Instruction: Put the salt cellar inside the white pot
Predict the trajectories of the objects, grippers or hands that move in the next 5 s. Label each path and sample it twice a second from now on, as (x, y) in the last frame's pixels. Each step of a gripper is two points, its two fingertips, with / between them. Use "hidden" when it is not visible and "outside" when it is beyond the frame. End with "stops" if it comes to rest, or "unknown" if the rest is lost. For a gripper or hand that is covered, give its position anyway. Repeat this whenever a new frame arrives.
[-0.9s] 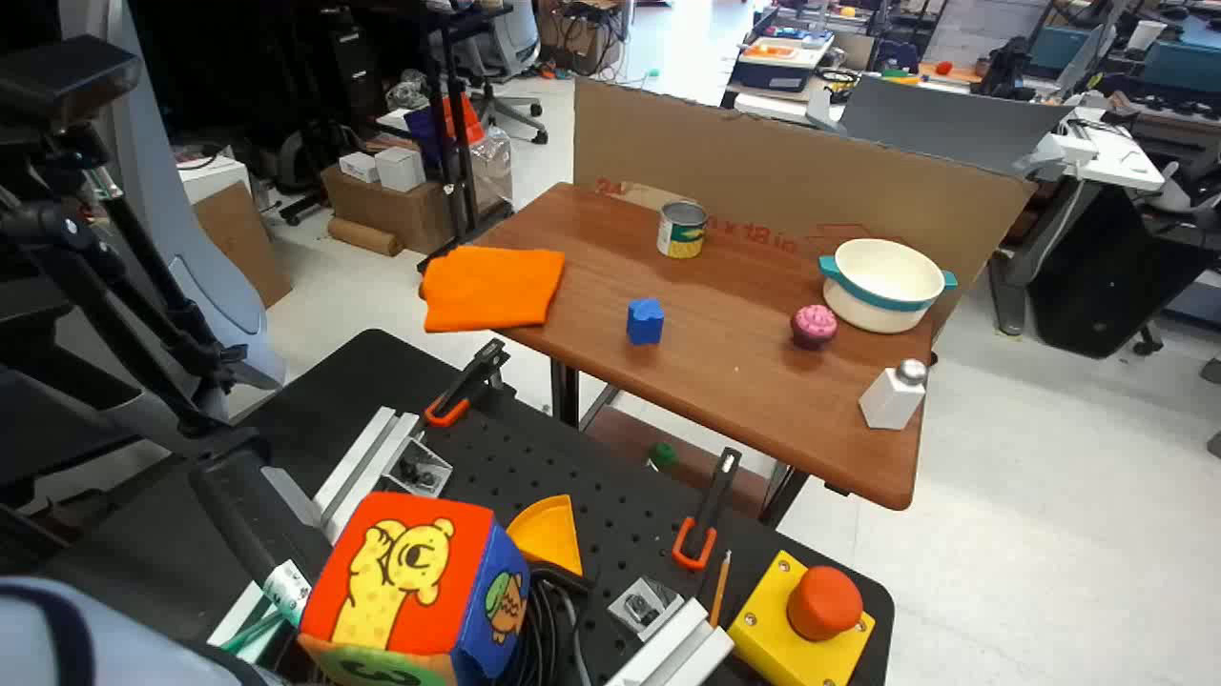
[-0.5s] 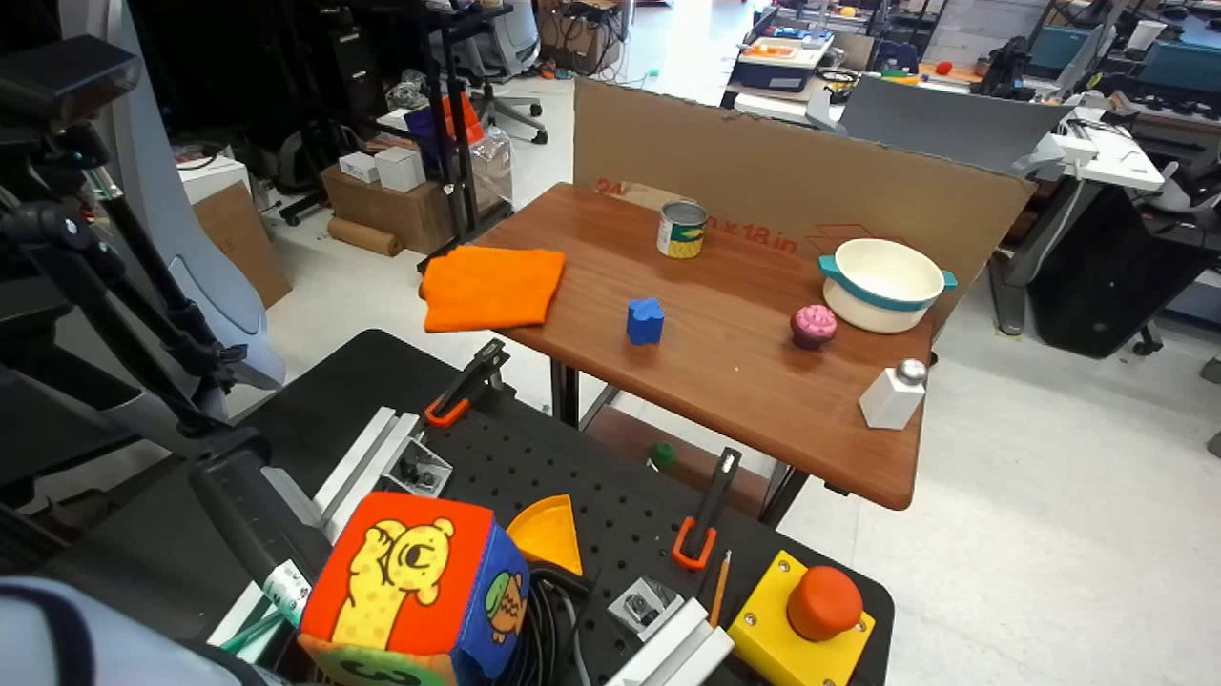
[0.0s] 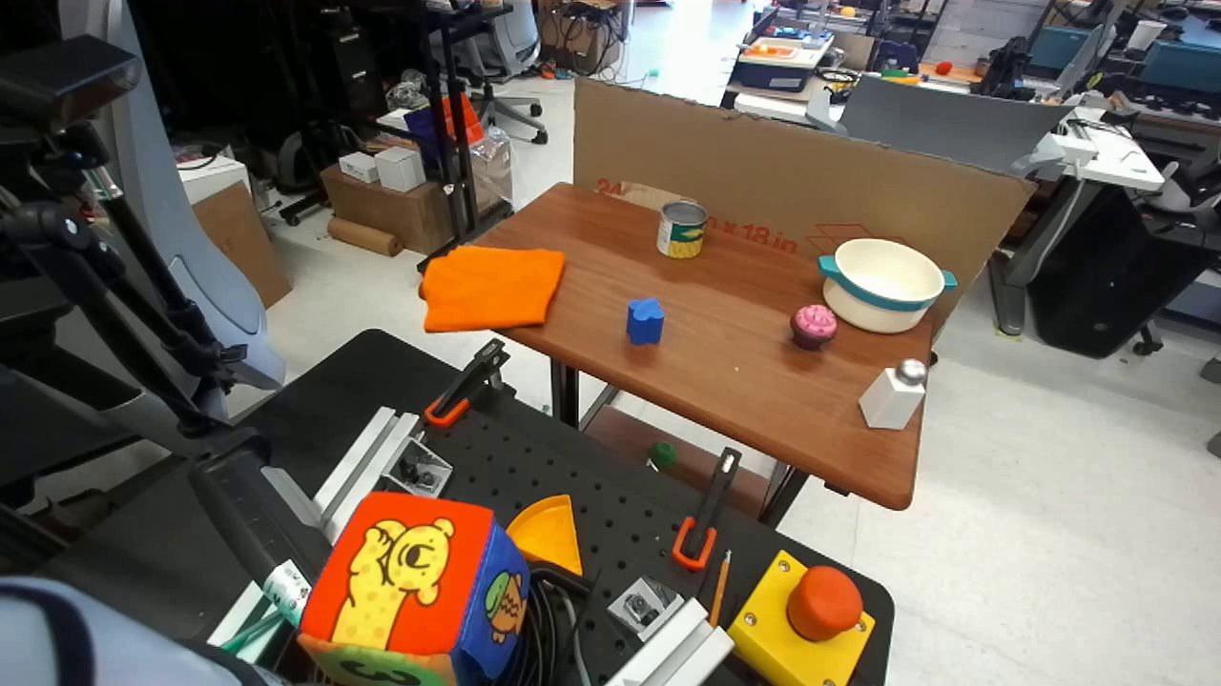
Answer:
white salt cellar with silver cap: (893, 394) (893, 394) (893, 394) (893, 394) (893, 394) (893, 394) (893, 394) (893, 394) (893, 394) (896, 372) (927, 211)
gripper: outside/(471, 2) outside/(514, 1) (845, 26)/(718, 37) (1015, 101)/(870, 91) (986, 214)/(866, 180) (973, 325)/(865, 278) (989, 358)/(887, 314) (970, 379)/(874, 338) (933, 405)/(859, 378) (911, 399)/(872, 386) (943, 233)/(901, 223)

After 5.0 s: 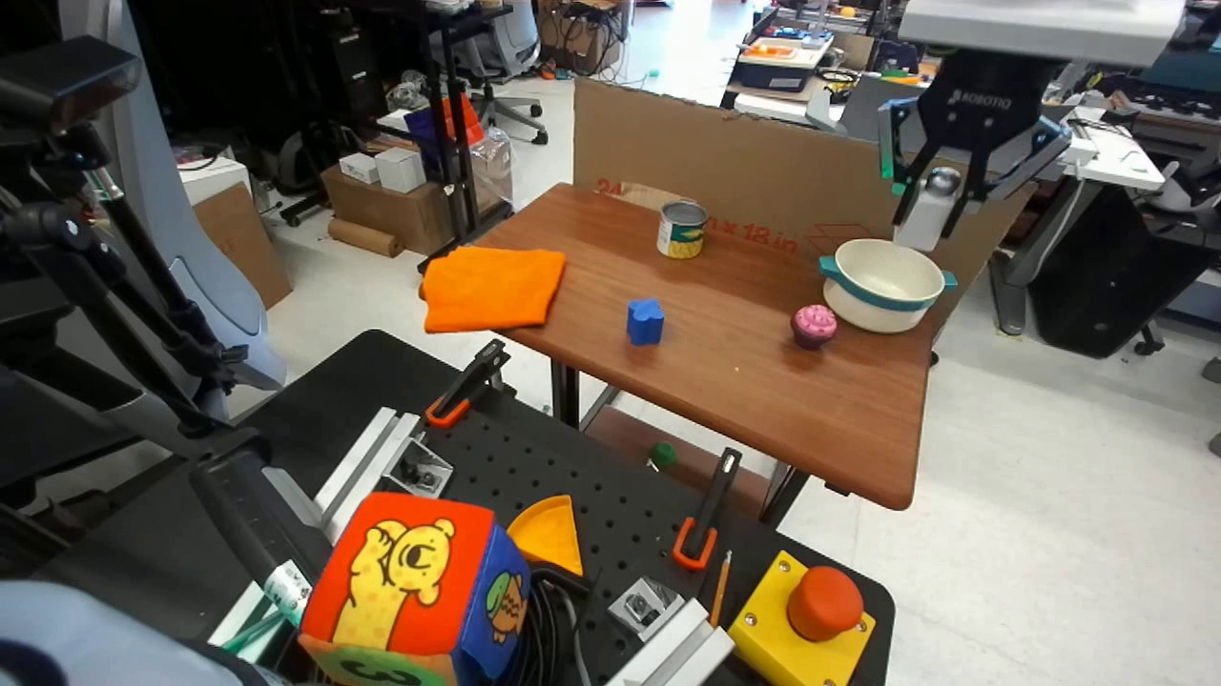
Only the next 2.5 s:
white salt cellar with silver cap: (927, 211) (950, 151) (925, 195) (898, 245) (888, 266) (879, 286)
gripper: (943, 233)/(901, 223) (967, 172)/(925, 164) (941, 223)/(904, 215) (912, 259)/(879, 251) (896, 292)/(864, 282) (900, 294)/(856, 281)

